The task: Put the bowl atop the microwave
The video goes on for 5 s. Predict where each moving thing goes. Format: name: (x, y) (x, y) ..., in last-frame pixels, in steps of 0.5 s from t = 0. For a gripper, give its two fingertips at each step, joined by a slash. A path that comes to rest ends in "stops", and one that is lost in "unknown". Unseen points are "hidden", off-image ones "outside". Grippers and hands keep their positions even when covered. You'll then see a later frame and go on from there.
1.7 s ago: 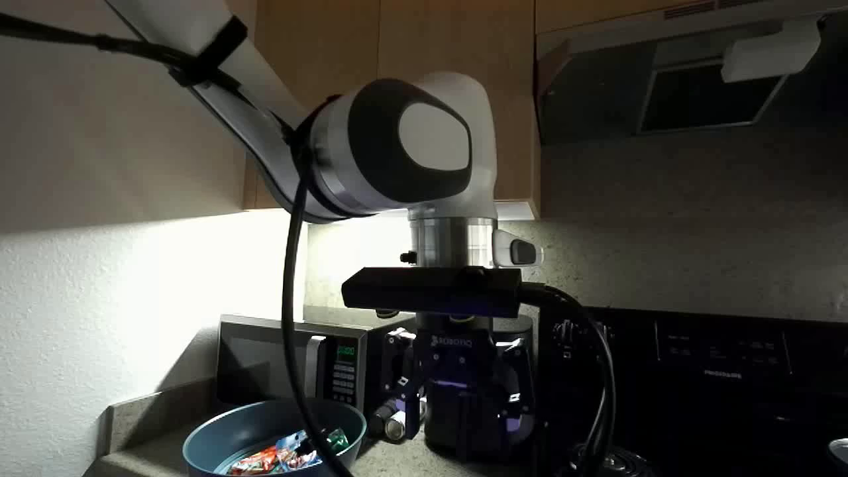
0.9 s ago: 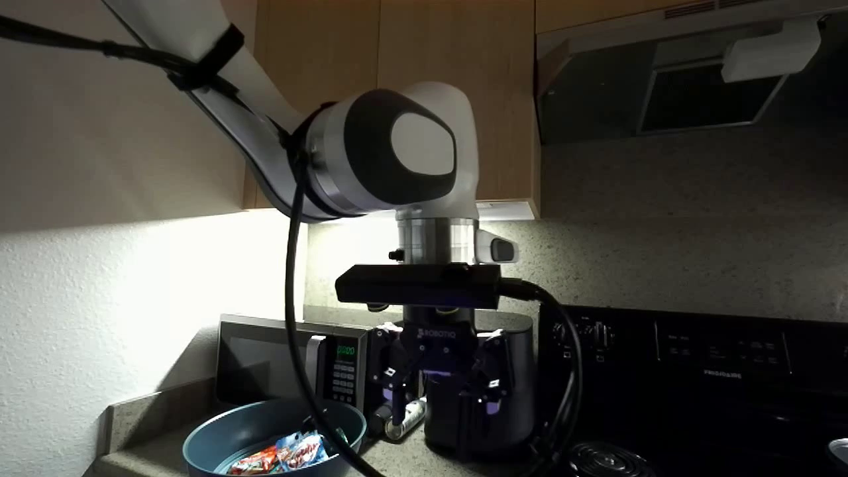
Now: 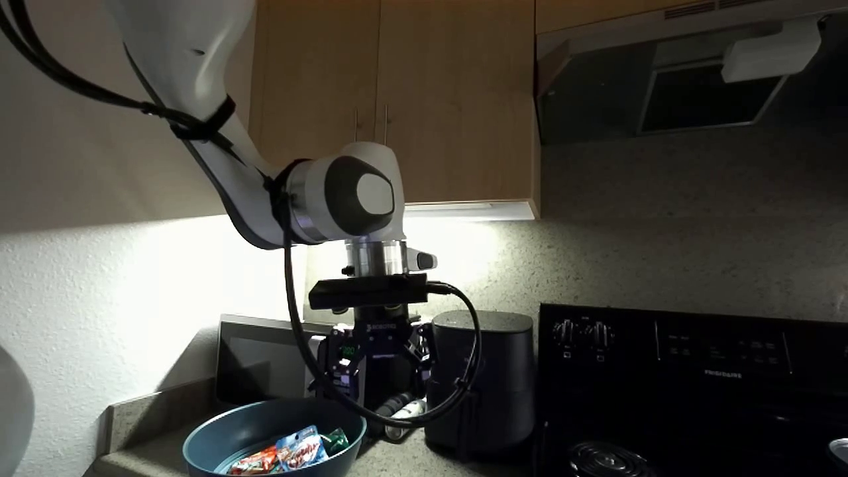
blue bowl with snack packets: (276, 449) (276, 449) (276, 449) (276, 449) (276, 449) (276, 449) (274, 448) (266, 435) (257, 423) (249, 410) (244, 394)
black two-finger gripper: (348, 400)/(421, 400) (328, 404)/(394, 411) (307, 408)/(366, 423) (315, 413)/(370, 424) (315, 413)/(370, 424) (331, 432)/(379, 443) (344, 446)/(385, 457) (340, 430)/(368, 439) (336, 414)/(352, 420) (332, 397)/(339, 400) (332, 372)/(338, 374)

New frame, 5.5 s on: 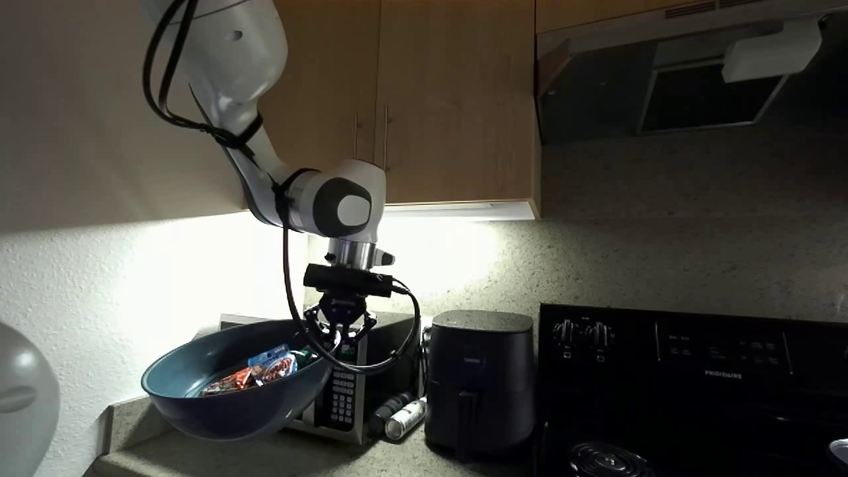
blue bowl with snack packets: (238, 379) (263, 329) (269, 314) (282, 305) (305, 288) (314, 283) (343, 281) (344, 283) (333, 286) (335, 289) (344, 295)
black two-finger gripper: (331, 348)/(337, 350) (341, 306)/(346, 307) (342, 296)/(347, 297) (350, 288)/(355, 289) (366, 269)/(371, 269) (372, 266)/(377, 266) (392, 266)/(396, 266) (389, 272)/(393, 273) (377, 280)/(382, 281) (376, 285)/(382, 286) (378, 288)/(386, 289)

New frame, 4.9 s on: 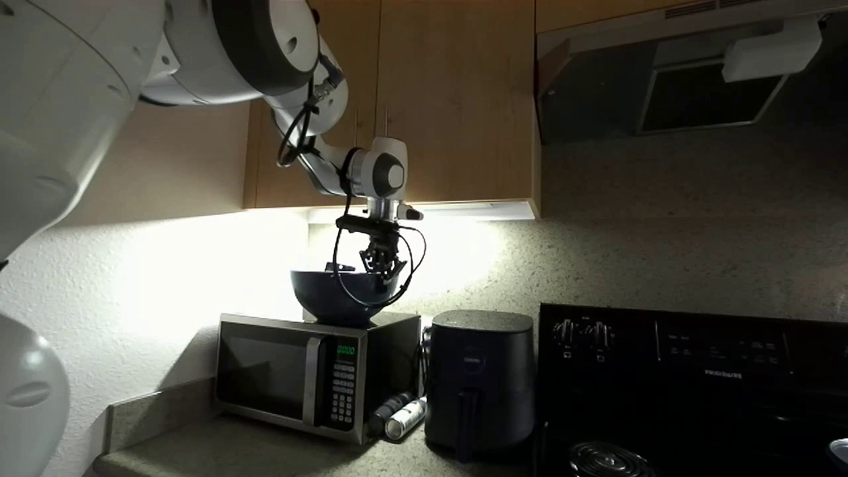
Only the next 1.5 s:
black two-finger gripper: (379, 288)/(384, 289) (370, 288)/(399, 293) (376, 269)/(409, 270) (379, 248)/(415, 240)

